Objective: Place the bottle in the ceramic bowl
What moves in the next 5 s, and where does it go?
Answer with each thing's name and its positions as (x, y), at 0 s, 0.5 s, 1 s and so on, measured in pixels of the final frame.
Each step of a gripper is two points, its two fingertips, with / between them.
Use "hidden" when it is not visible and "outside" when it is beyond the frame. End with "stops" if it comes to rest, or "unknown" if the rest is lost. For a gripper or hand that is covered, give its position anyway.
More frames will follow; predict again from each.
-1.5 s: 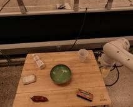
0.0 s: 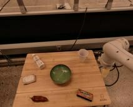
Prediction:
robot's right gripper: (103, 77)/(99, 62) (95, 72)/(90, 58) (89, 69)/(83, 55) (80, 66)/(73, 53) (74, 63)/(67, 51) (66, 62)/(57, 51) (61, 60)/(51, 50) (58, 59)/(48, 50) (55, 59)/(44, 50) (52, 59)/(41, 51) (49, 60)/(39, 52)

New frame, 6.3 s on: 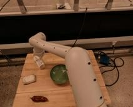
robot's right gripper: (45, 63)/(34, 57) (43, 64)/(32, 59) (43, 65)/(33, 60) (45, 63)/(33, 60) (45, 63)/(32, 62) (45, 64)/(33, 65) (43, 65)/(37, 66) (40, 66)/(39, 66) (40, 65)/(39, 65) (40, 64)/(39, 64) (41, 62)/(40, 63)

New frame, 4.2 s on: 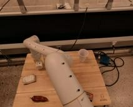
small white bottle: (38, 62) (38, 61) (39, 59) (43, 58) (45, 58) (48, 58) (51, 60) (57, 64) (59, 66) (59, 67) (59, 68)
robot's right gripper: (40, 64)/(39, 64) (40, 63)/(39, 63) (42, 62)/(41, 62) (45, 60)/(44, 60) (47, 60)/(46, 60) (49, 61)/(48, 61) (52, 62)/(51, 62) (58, 65)/(57, 65) (59, 68)/(58, 67) (59, 68)/(58, 68) (62, 69)/(56, 68)

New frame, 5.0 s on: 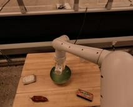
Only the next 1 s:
robot's right gripper: (62, 69)/(56, 68) (64, 70)/(54, 67) (66, 70)/(53, 67)

